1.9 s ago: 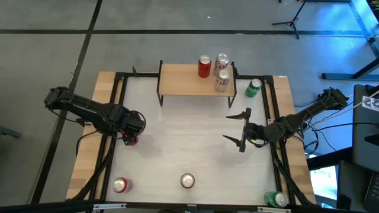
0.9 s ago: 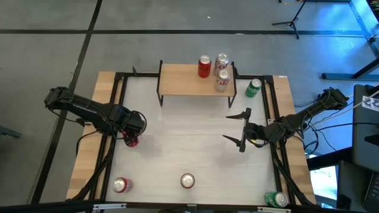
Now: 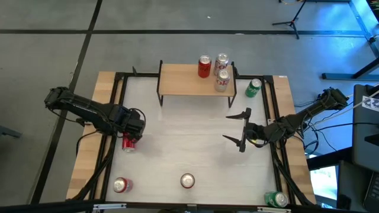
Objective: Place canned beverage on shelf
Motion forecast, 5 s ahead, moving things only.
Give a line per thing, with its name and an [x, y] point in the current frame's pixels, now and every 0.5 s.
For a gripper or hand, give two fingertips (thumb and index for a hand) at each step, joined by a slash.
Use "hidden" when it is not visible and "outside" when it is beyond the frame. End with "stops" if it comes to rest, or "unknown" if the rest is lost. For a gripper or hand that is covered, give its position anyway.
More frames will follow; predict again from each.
red soda can: [129, 142] [126, 143] [130, 140] [142, 133] [155, 126] [169, 117] [184, 105] [198, 95] [201, 90] [204, 85] [206, 81]
robot's left gripper: [126, 128]/[134, 136] [122, 137]/[133, 143] [122, 138]/[133, 144] [125, 136]/[135, 142] [137, 128]/[145, 135] [171, 117]/[176, 126] [190, 102]/[195, 112] [196, 88]/[203, 97] [199, 80]/[205, 88] [199, 77]/[206, 85] [204, 75]/[211, 84]

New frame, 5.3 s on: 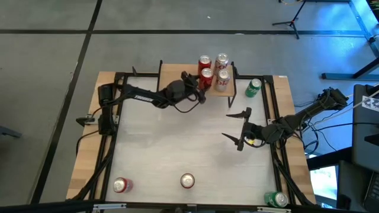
robot's left gripper: [204, 75]/[210, 84] [203, 76]/[211, 85] [202, 74]/[210, 85] [202, 72]/[210, 84] [197, 84]/[203, 99] [196, 110]/[198, 125] [196, 140]/[193, 156] [192, 159]/[189, 176] [195, 178]/[193, 196] [193, 173]/[194, 190] [189, 173]/[190, 189]
robot's right gripper: [222, 133]/[226, 116] [222, 134]/[226, 117] [222, 135]/[226, 117] [222, 135]/[226, 117] [222, 134]/[226, 117] [222, 135]/[225, 118] [222, 135]/[225, 118] [218, 144]/[219, 127] [220, 161]/[219, 143] [224, 166]/[222, 148] [223, 166]/[222, 148]

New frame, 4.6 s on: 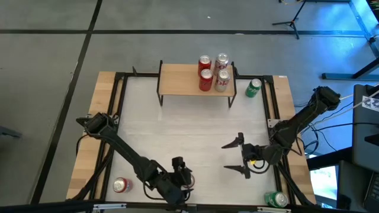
red soda can: [187, 180] [187, 180] [187, 180] [187, 179] hidden hidden hidden hidden [187, 159] [187, 160] hidden
robot's left gripper: [192, 173]/[193, 189] [188, 173]/[190, 188] [190, 175]/[190, 188] [192, 170]/[189, 183] [190, 154]/[188, 166] [189, 151]/[187, 166] [192, 154]/[190, 169] [189, 151]/[192, 165] stops

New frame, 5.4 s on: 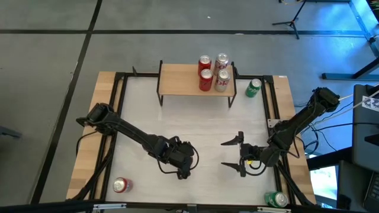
red soda can: hidden hidden hidden hidden [181, 130] [179, 100] [179, 74] [182, 70] [185, 65] stops
robot's left gripper: [186, 153]/[190, 166] [186, 155]/[190, 168] [188, 155]/[190, 167] [185, 147]/[186, 159] [180, 121]/[182, 133] [177, 90]/[180, 102] [179, 63]/[182, 74] [185, 59]/[189, 68] [185, 57]/[187, 67] [187, 58]/[189, 68] [188, 60]/[190, 69]
robot's right gripper: [221, 162]/[221, 145] [221, 162]/[221, 145] [221, 162]/[221, 144] [220, 161]/[221, 144] [221, 160]/[221, 142] [217, 149]/[219, 131] [211, 128]/[214, 112] [211, 125]/[215, 110] stops

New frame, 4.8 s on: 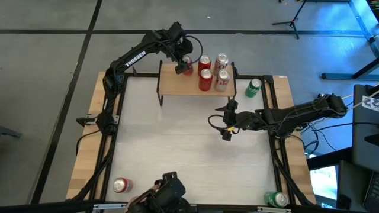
human hand: [162, 193]/[159, 185] [163, 193]/[160, 185] [163, 192]/[160, 184] [163, 192]/[160, 184] [162, 192]/[159, 184] [162, 192]/[159, 184] [160, 195]/[155, 184] [159, 205]/[152, 197] [160, 211]/[151, 204] [163, 210]/[154, 201] [165, 209]/[156, 198]
robot's left gripper: [187, 59]/[189, 68] [188, 60]/[190, 70] [189, 59]/[191, 69] [189, 59]/[192, 69] [188, 60]/[192, 70] [187, 59]/[191, 70] [184, 57]/[189, 69] [182, 58]/[187, 70] [181, 61]/[189, 72] [184, 51]/[194, 61] [185, 52]/[195, 62]

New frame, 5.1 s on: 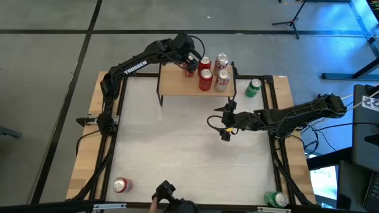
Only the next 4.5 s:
human hand: [166, 209]/[156, 198] [167, 208]/[158, 197] [167, 208]/[160, 198] [164, 205]/[162, 195] [159, 201]/[164, 191] [159, 195]/[163, 186] [162, 190]/[166, 179] [160, 192]/[164, 186] [159, 195]/[162, 191] [156, 196]/[157, 189]
robot's left gripper: [185, 53]/[195, 62] [186, 55]/[195, 64] [188, 57]/[195, 65] [189, 60]/[193, 70] [190, 61]/[191, 71] [191, 60]/[190, 71] [193, 57]/[192, 68] stops

